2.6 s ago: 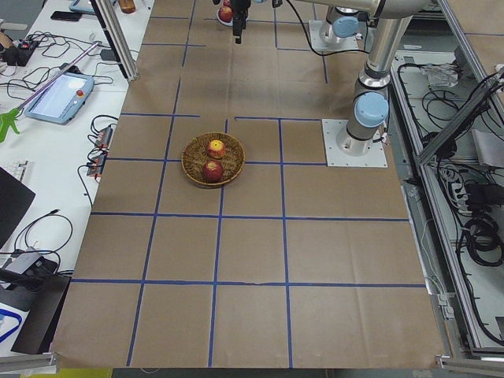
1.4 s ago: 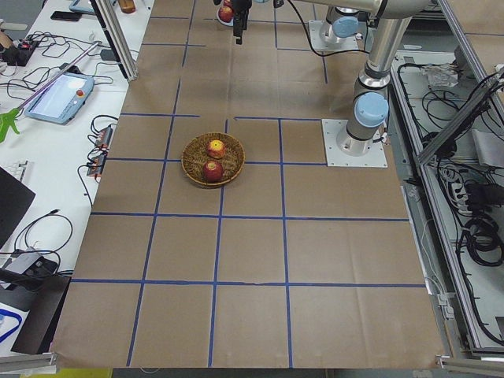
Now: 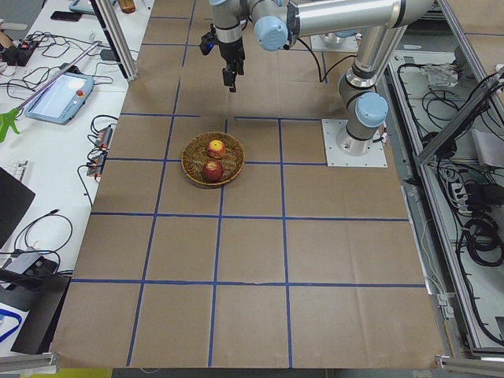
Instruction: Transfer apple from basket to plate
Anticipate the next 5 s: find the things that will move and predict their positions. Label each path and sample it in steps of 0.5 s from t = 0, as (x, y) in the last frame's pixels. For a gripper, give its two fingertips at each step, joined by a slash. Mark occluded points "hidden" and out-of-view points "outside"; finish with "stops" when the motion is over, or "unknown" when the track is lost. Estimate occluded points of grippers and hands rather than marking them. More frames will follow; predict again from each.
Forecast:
red-yellow apple: (216, 149) (216, 149) (216, 149) (216, 149) (216, 149) (214, 133) (214, 97) (225, 71) stops
robot's left gripper: (234, 93)/(241, 77) (223, 134)/(232, 118) (214, 151)/(223, 135) (215, 157)/(224, 141) (214, 158)/(221, 146) (212, 145)/(217, 137) (212, 99)/(216, 91) (225, 77)/(227, 70) (226, 76)/(229, 69) (227, 79)/(230, 72) (225, 78)/(230, 67)

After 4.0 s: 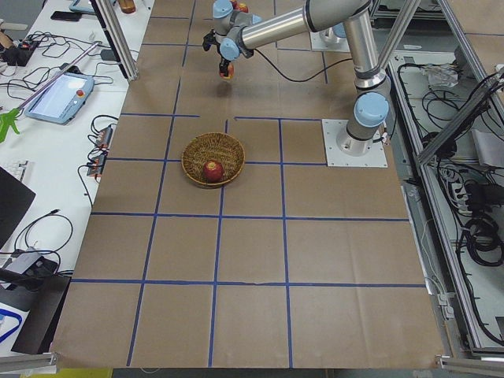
robot's left gripper: (226, 76)/(229, 69) (227, 79)/(230, 72) (225, 78)/(230, 67) (226, 65)/(231, 52) (236, 54)/(240, 40) (240, 61)/(245, 45) (240, 65)/(243, 49) stops
robot's right gripper: outside outside outside outside outside (236, 5)/outside (231, 42)/(230, 31) (229, 66)/(227, 55) (228, 79)/(226, 67) (230, 80)/(227, 69) (227, 77)/(226, 71)

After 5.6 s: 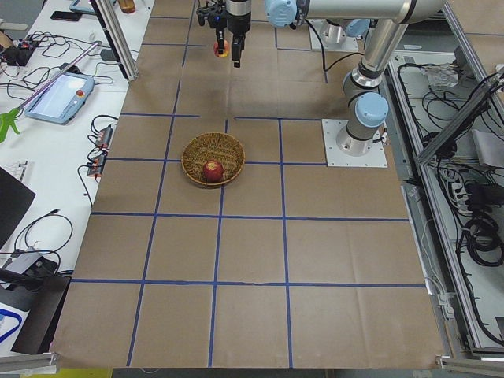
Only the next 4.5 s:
robot's right gripper: (221, 56)/(221, 49) (219, 13)/(219, 7) outside outside (232, 3)/outside (232, 2)/outside outside outside outside outside

